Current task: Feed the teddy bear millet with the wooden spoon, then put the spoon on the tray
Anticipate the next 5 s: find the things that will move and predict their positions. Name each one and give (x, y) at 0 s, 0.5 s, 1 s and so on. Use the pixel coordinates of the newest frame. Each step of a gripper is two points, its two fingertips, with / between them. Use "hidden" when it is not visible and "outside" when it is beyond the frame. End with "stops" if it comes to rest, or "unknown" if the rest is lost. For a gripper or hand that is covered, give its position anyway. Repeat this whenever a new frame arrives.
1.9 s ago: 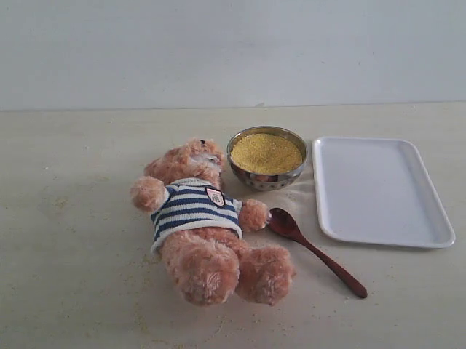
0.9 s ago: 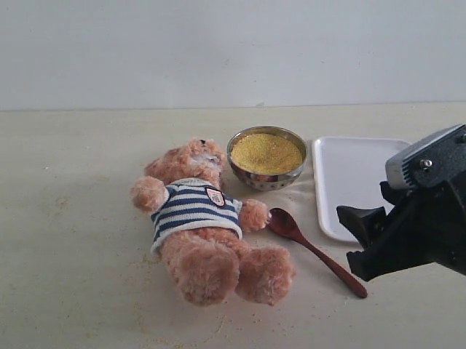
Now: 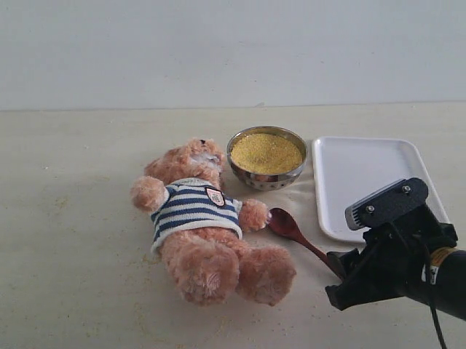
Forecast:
dark wooden spoon: (312, 248) (312, 248) (312, 248) (312, 247) (316, 238) (330, 194) (343, 150) (385, 133) (396, 129) stops
robot's right gripper: (328, 260)/(365, 239) (312, 260)/(346, 239) (312, 269)/(345, 248) (313, 258)/(344, 239) (333, 268)/(350, 257) (333, 255)/(343, 250) (355, 194)/(367, 189) (404, 178)/(418, 173) (409, 177)/(423, 171) stops

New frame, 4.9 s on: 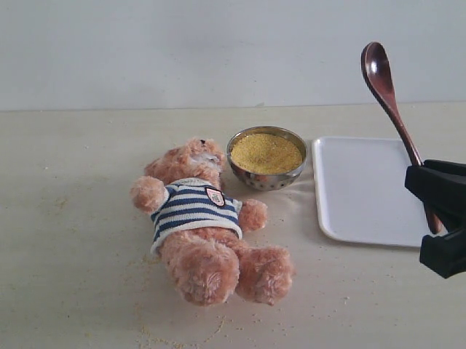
dark wooden spoon: (399, 129) (401, 131) (403, 132) (403, 132) (403, 132) (403, 132) (403, 136) (402, 142) stops
teddy bear in striped sweater: (208, 224) (208, 224) (208, 224) (208, 224) (208, 224) (208, 224) (208, 224) (207, 222) (210, 213) (212, 202) (173, 212)
robot's left gripper: outside outside outside (75, 171)/(108, 157) (132, 208)/(172, 195) (134, 190)/(173, 177) (134, 191)/(178, 178) (169, 212)/(212, 206) (189, 217)/(206, 213) (202, 174)/(217, 169) (165, 190)/(181, 197)
robot's right gripper: (409, 177)/(423, 171) (409, 177)/(423, 172) (409, 179)/(423, 175) (409, 179)/(423, 175) (409, 179)/(423, 175) (409, 179)/(423, 175) (409, 183)/(423, 180) (409, 189)/(423, 185) stops

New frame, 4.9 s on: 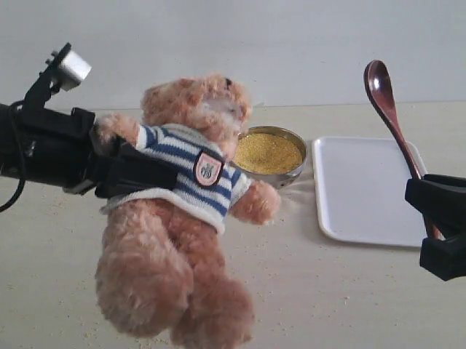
dark wooden spoon: (401, 142) (401, 142) (401, 142) (396, 142) (368, 139) (333, 126) (314, 125) (308, 129) (305, 140) (295, 149) (290, 143)
teddy bear in striped sweater: (178, 212) (153, 213) (133, 213) (134, 214) (135, 213) (136, 208) (136, 207) (137, 208) (138, 204) stops
robot's left gripper: (173, 170)/(188, 175) (143, 206)/(158, 208) (118, 188)/(131, 186) (119, 188)/(131, 186) (119, 188)/(131, 185) (119, 184)/(132, 181) (120, 184)/(132, 181) (122, 184)/(133, 181) (122, 181)/(133, 177) stops
robot's right gripper: (409, 189)/(423, 185) (409, 189)/(423, 185) (409, 189)/(423, 185) (410, 184)/(424, 179) (387, 167)/(400, 159) (352, 131)/(358, 121) (322, 130)/(323, 120) (323, 129)/(323, 119) (325, 143)/(325, 132) (314, 158)/(316, 149) (303, 153)/(308, 144)

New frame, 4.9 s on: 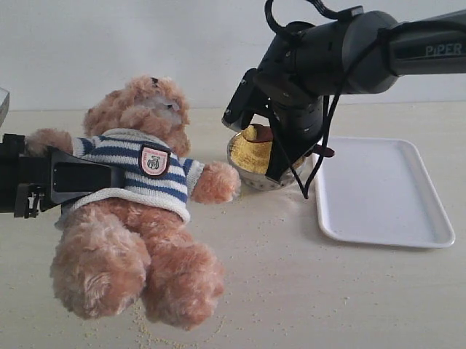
dark wooden spoon: (286, 141) (307, 153) (308, 146) (308, 144) (307, 141) (304, 138) (303, 143) (296, 132) (284, 124) (252, 130) (229, 131)
teddy bear in striped sweater: (138, 203) (138, 203) (139, 198) (140, 197) (140, 195) (140, 194) (140, 194) (139, 203) (141, 211) (145, 218) (149, 215)
robot's left gripper: (122, 180)/(133, 176) (122, 180)/(133, 176) (122, 176)/(133, 171) (122, 174)/(133, 170) (123, 174)/(134, 170) (124, 172)/(134, 167) (126, 171)/(135, 166) (123, 179)/(134, 176) (116, 196)/(130, 195) (128, 219)/(141, 214) (136, 201)/(147, 195)
robot's right gripper: (300, 151)/(305, 141) (321, 160)/(325, 151) (325, 151)/(328, 141) (324, 148)/(326, 137) (323, 144)/(325, 133) (323, 143)/(324, 132) (320, 149)/(323, 138) (307, 143)/(312, 133) (309, 126)/(317, 116) (288, 141)/(295, 131) (253, 144)/(259, 132)

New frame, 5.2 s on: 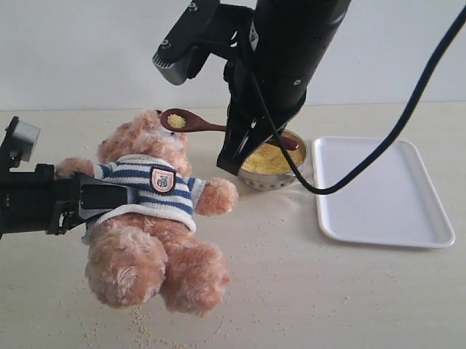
dark wooden spoon: (224, 129) (221, 142) (213, 139) (205, 124) (200, 110) (192, 106) (224, 82) (288, 59) (308, 83) (304, 103) (319, 112)
robot's right gripper: (248, 142)/(254, 130) (243, 153)/(248, 142) (236, 147)/(239, 135) (231, 124)/(230, 110) (236, 122)/(230, 109) (205, 94)/(199, 80) (226, 93)/(222, 79) (343, 66)/(350, 52) (320, 82)/(328, 71) (318, 114)/(326, 105) (334, 122)/(340, 112)

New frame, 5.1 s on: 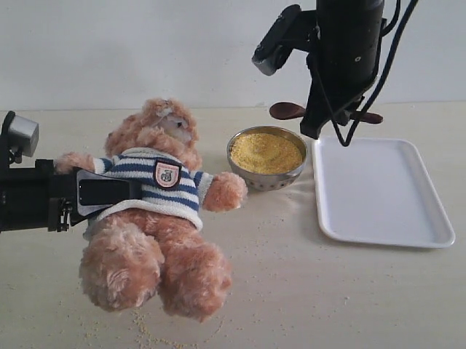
dark wooden spoon: (323, 113) (320, 128) (318, 131) (318, 136) (315, 143) (294, 148) (296, 142) (298, 135) (301, 127) (301, 121) (297, 120)
robot's right gripper: (338, 122)/(344, 113) (328, 140)/(330, 129) (337, 129)/(338, 118) (335, 143)/(335, 133) (332, 147)/(332, 137) (314, 153)/(315, 142) (312, 141)/(313, 131) (314, 145)/(315, 134) (320, 126)/(320, 115) (319, 125)/(319, 114) (316, 123)/(317, 112)

